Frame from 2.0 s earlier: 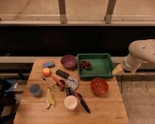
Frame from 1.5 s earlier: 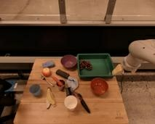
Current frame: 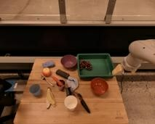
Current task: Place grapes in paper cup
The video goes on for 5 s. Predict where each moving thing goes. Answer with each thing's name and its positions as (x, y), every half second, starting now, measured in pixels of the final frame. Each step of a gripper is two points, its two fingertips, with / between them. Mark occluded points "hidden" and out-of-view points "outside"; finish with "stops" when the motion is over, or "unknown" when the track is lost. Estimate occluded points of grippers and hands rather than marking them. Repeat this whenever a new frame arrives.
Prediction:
robot's right gripper: (115, 74)/(133, 72) (115, 70)/(132, 65) (105, 63)/(120, 56) (105, 63)/(120, 56) (97, 64)/(109, 56) (92, 62)/(102, 56) (91, 61)/(101, 55) (90, 63)/(100, 57) (87, 65)/(97, 58) (85, 66)/(95, 59) (84, 66)/(94, 60)

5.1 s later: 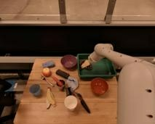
bunch of red grapes: (86, 65) (86, 65) (85, 65) (84, 65) (83, 66) (82, 64) (84, 60) (86, 61) (87, 66) (89, 70) (90, 73)
robot's right gripper: (84, 66)/(93, 60) (83, 66)/(92, 61) (82, 68)/(91, 62) (81, 68)/(87, 64) (84, 66)/(85, 66) (85, 62)/(86, 62) (88, 58)/(89, 57) (92, 58)/(92, 58) (96, 62)/(96, 61) (96, 70)/(96, 69) (96, 71)/(96, 71)

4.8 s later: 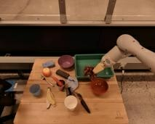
bunch of red grapes: (90, 73) (90, 73) (89, 78) (88, 81) (86, 84) (82, 88) (79, 93) (78, 95) (77, 94) (76, 95) (74, 97)
robot's right gripper: (96, 71)/(96, 71) (96, 71)/(96, 70) (95, 74)/(96, 73) (95, 80)/(95, 79) (92, 82)/(92, 81) (88, 85)/(88, 85) (84, 91)/(85, 90) (82, 93)/(82, 92) (82, 91)/(82, 90) (80, 92)/(81, 91) (78, 96)/(78, 95)

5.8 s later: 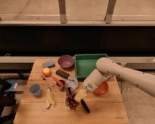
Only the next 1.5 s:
robot's right gripper: (77, 98)/(77, 98) (76, 100)/(78, 97) (75, 103)/(78, 94) (74, 103)/(77, 93)

